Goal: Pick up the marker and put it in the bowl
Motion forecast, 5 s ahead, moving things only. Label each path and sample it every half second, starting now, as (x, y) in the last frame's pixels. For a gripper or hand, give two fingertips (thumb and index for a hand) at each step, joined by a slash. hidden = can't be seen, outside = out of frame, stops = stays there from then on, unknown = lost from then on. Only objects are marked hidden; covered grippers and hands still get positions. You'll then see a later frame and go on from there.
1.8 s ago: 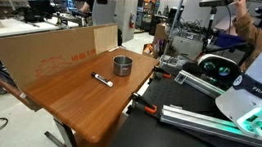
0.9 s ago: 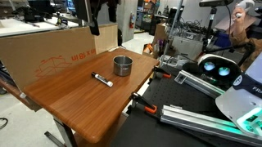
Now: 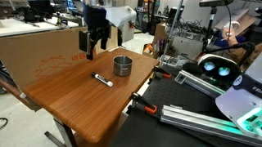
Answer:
black and white marker: (102, 80) (102, 80) (102, 80) (101, 80) (101, 80) (101, 79) (98, 76) (98, 66) (110, 57) (116, 54) (121, 51)
human hand: (230, 30)/(225, 29) (229, 36)/(224, 34) (230, 41)/(224, 39) (229, 42)/(223, 41) (228, 44)/(222, 43) (227, 43)/(222, 41) (231, 35)/(225, 34) (237, 21)/(232, 21) (238, 16)/(233, 16) (236, 16)/(232, 17) (234, 17)/(229, 19)
gripper: (103, 48)/(91, 58) (96, 58)/(85, 68) (97, 67)/(87, 78) (101, 71)/(92, 83) (98, 74)/(93, 81) (96, 76)/(94, 78) (93, 73)/(91, 76) (91, 63)/(88, 65) (102, 52)/(99, 54) (115, 46)/(112, 48) (122, 44)/(118, 46)

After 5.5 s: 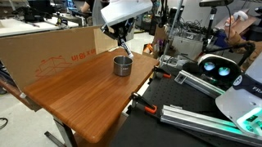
black and white marker: (126, 48) (126, 47) (124, 47) (118, 51) (117, 54) (118, 56) (118, 57) (120, 59) stops
human hand: (232, 18)/(227, 21) (226, 22)/(222, 25) (222, 25)/(217, 29) (221, 28)/(217, 32) (223, 30)/(218, 34) (223, 31)/(219, 35) (223, 31)/(219, 35) (223, 30)/(219, 34) (225, 23)/(221, 27) (227, 15)/(223, 18) outside
gripper: (124, 40)/(120, 41) (127, 39)/(123, 40) (123, 38)/(119, 39) (118, 43)/(114, 44) (116, 46)/(112, 47) (116, 49)/(112, 51) (117, 50)/(113, 51) (120, 48)/(109, 53) (121, 46)/(105, 54) (120, 41)/(103, 48) (123, 34)/(107, 41)

